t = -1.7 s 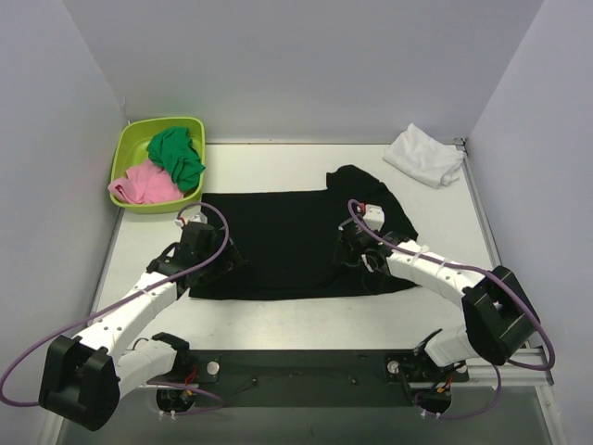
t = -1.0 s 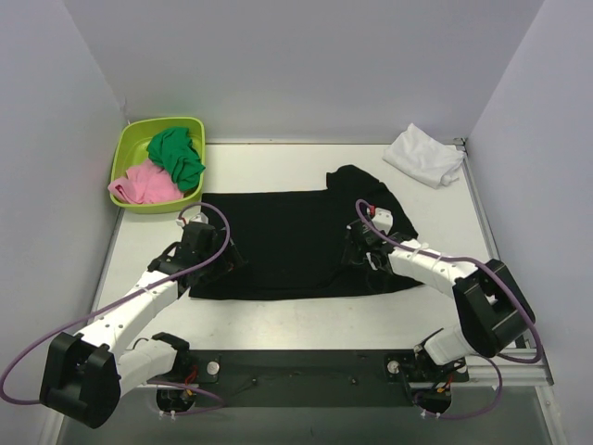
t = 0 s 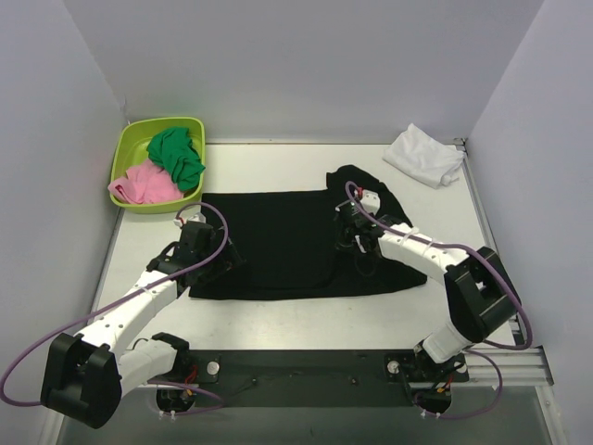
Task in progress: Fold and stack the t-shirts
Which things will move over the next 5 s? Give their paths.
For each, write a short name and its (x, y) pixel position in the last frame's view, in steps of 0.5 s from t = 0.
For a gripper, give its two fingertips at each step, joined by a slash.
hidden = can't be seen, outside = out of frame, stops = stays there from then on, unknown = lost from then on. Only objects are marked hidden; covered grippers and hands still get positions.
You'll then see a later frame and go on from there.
robot's left gripper: (218, 273)/(243, 259) (216, 272)/(240, 258) (215, 272)/(239, 257) (212, 272)/(236, 257) (209, 285)/(232, 269) (208, 295)/(232, 278) stops
robot's right gripper: (340, 246)/(342, 247) (325, 242)/(329, 243) (315, 223)/(346, 228) (286, 264)/(317, 261) (263, 285)/(294, 280) (260, 289)/(290, 284) (259, 294)/(289, 289) (254, 297)/(284, 292) (255, 292)/(285, 288) (262, 263)/(290, 264) (268, 260)/(296, 260)

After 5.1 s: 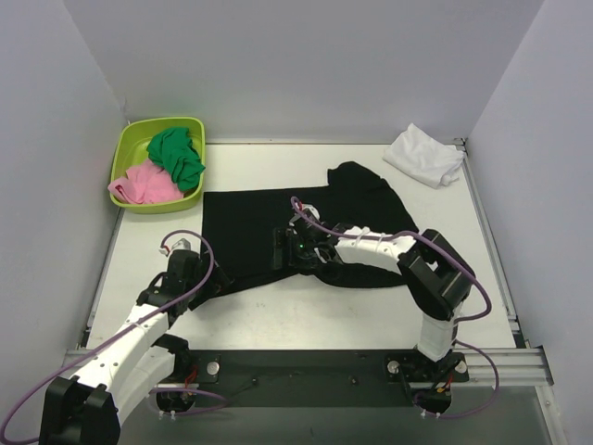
black t-shirt: (312, 233) (320, 237) stops
robot's left gripper: (208, 294)/(231, 279) (200, 290)/(224, 272) (202, 277)/(225, 260) (233, 266)/(258, 254) (256, 252)/(280, 241) (253, 261)/(278, 251) (234, 269)/(259, 259) (219, 291)/(236, 283) (219, 291)/(229, 286) (217, 290)/(223, 286) (217, 287)/(220, 285)
robot's right gripper: (272, 266)/(300, 266) (290, 285)/(319, 283) (286, 287)/(317, 280) (334, 258)/(367, 261) (335, 255)/(366, 264) (317, 266)/(347, 274) (312, 270)/(344, 275) (316, 271)/(348, 276) (318, 274)/(349, 278) stops

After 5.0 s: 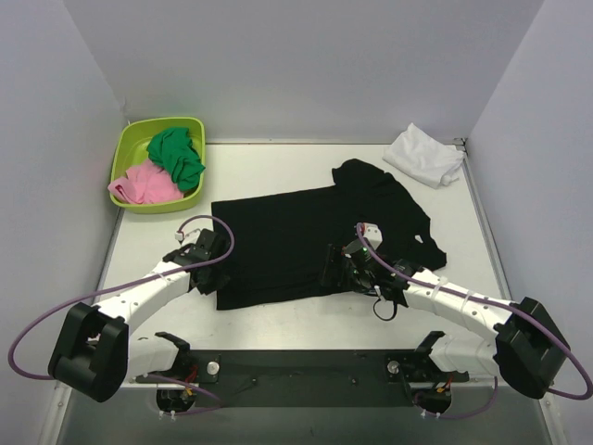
robot's left gripper: (217, 287)/(220, 285) (216, 287)/(225, 282) (219, 285)/(226, 282) (225, 279)/(228, 277) (225, 269)/(225, 269) (212, 261)/(212, 261) (233, 268)/(233, 268) (238, 277)/(238, 277) (244, 278)/(244, 278) (243, 280)/(243, 280) (241, 284)/(241, 284)
robot's right gripper: (320, 277)/(351, 281) (319, 277)/(351, 281) (320, 278)/(351, 282) (321, 280)/(352, 284) (322, 281)/(353, 285) (321, 282)/(352, 285) (294, 287)/(324, 287) (285, 282)/(316, 282) (288, 277)/(320, 277) (291, 278)/(322, 279) (296, 279)/(327, 280)

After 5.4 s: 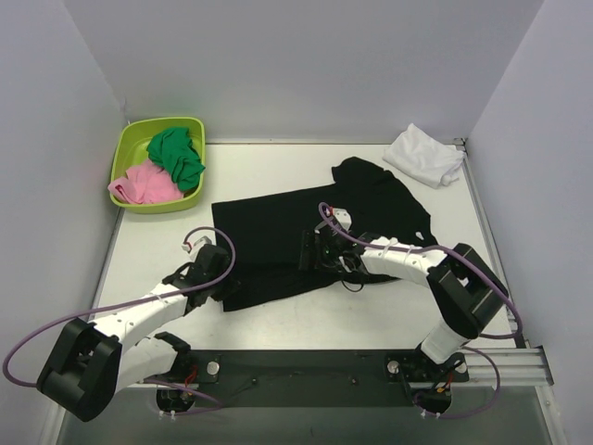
robot's left gripper: (238, 286)/(238, 286) (238, 286)/(238, 286) (234, 289)/(234, 289) (231, 282)/(231, 282) (269, 266)/(269, 266) (278, 266)/(278, 266) (272, 276)/(272, 276) (256, 277)/(278, 265) (239, 289)/(262, 276) (226, 288)/(251, 276) (235, 279)/(261, 267)
robot's right gripper: (301, 265)/(331, 268) (290, 252)/(320, 253) (285, 228)/(315, 228) (340, 214)/(372, 220) (363, 240)/(395, 249) (359, 241)/(388, 253) (360, 246)/(388, 260) (366, 247)/(394, 262) (375, 250)/(403, 266) (387, 236)/(416, 255) (372, 222)/(398, 240)

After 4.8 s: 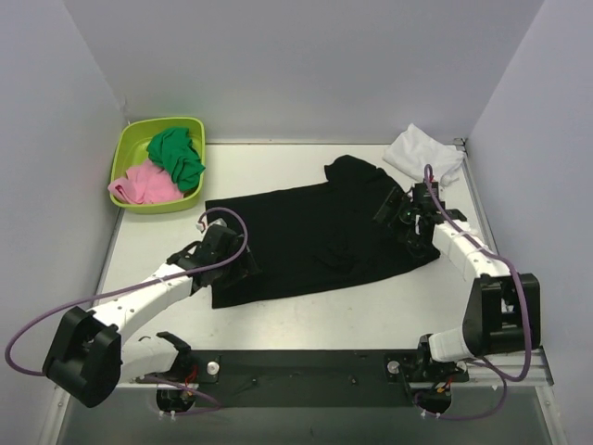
black t-shirt: (320, 235) (320, 235) (319, 238) (318, 246) (318, 248) (318, 248) (315, 258) (321, 271) (329, 282) stops
robot's left gripper: (234, 281)/(259, 269) (235, 278)/(261, 265) (230, 285)/(255, 273) (220, 299)/(246, 285) (214, 287)/(240, 272) (217, 277)/(242, 262) (213, 275)/(238, 260) (211, 274)/(236, 259) (221, 272)/(247, 259) (235, 225)/(257, 212) (225, 216)/(243, 204)
robot's right gripper: (374, 220)/(400, 238) (372, 232)/(398, 250) (375, 246)/(401, 265) (375, 276)/(404, 295) (364, 269)/(396, 282) (337, 267)/(367, 275) (323, 288)/(354, 291) (332, 330)/(366, 330) (335, 264)/(371, 271) (377, 188)/(408, 204) (394, 180)/(422, 197)

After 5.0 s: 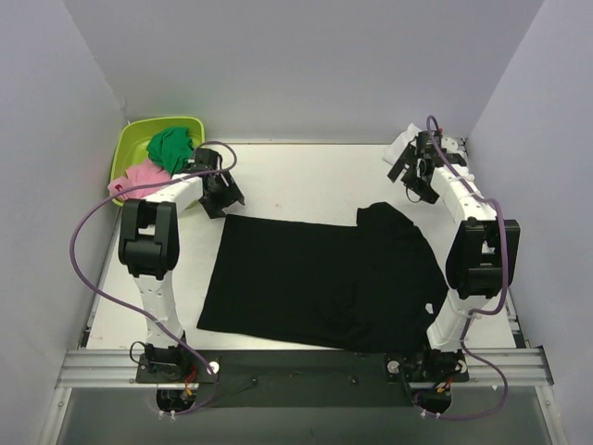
black t-shirt: (329, 282) (329, 282) (329, 282) (329, 282) (329, 282) (329, 282) (329, 282) (326, 277) (323, 279) (321, 291) (321, 295)
robot's left gripper: (225, 215)/(243, 204) (222, 220)/(238, 211) (228, 223)/(238, 219) (231, 221)/(231, 221) (230, 223)/(230, 223) (229, 223)/(229, 223) (229, 223)/(229, 223) (224, 230)/(224, 230) (207, 230)/(207, 230) (205, 251)/(205, 251) (217, 274)/(217, 274)
robot's right gripper: (394, 181)/(421, 198) (387, 184)/(413, 201) (383, 194)/(409, 211) (384, 196)/(409, 213) (382, 197)/(403, 210) (384, 200)/(400, 210) (380, 210)/(382, 211) (389, 201)/(392, 203) (399, 196)/(402, 198) (408, 237)/(411, 238) (400, 275)/(403, 276)

